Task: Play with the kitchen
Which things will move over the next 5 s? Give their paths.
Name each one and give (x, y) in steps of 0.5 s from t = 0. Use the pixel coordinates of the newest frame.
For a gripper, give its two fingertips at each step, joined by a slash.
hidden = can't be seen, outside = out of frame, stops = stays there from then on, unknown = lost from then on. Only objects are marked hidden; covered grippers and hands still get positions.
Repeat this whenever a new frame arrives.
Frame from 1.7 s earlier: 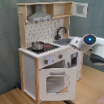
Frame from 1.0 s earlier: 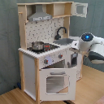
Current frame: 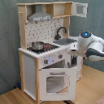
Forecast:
gripper: (74, 57)/(83, 58) (73, 57)/(82, 58) (71, 58)/(80, 59) (70, 60)/(79, 61) (68, 63)/(77, 64) (67, 66)/(76, 67) (66, 66)/(75, 68) (70, 67)/(70, 67) (71, 69)/(71, 69) (72, 70)/(72, 70) (71, 73)/(71, 73)

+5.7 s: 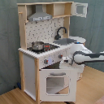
white oven door with window: (58, 85) (58, 87) (58, 88) (58, 89) (58, 91) (58, 92) stops
gripper: (69, 75)/(69, 75) (68, 78)/(68, 78) (67, 79)/(67, 79) (67, 81)/(67, 81) (68, 83)/(68, 83) (68, 85)/(68, 85) (68, 84)/(68, 84) (63, 80)/(72, 86) (65, 77)/(74, 82) (67, 74)/(76, 80) (68, 70)/(77, 76)

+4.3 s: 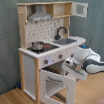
gripper: (67, 75)/(75, 81) (68, 72)/(76, 77) (69, 69)/(77, 75) (70, 68)/(79, 73) (71, 65)/(80, 70) (71, 63)/(81, 67) (72, 61)/(81, 65) (71, 61)/(81, 65) (70, 62)/(80, 65) (69, 63)/(79, 65) (66, 64)/(77, 64)

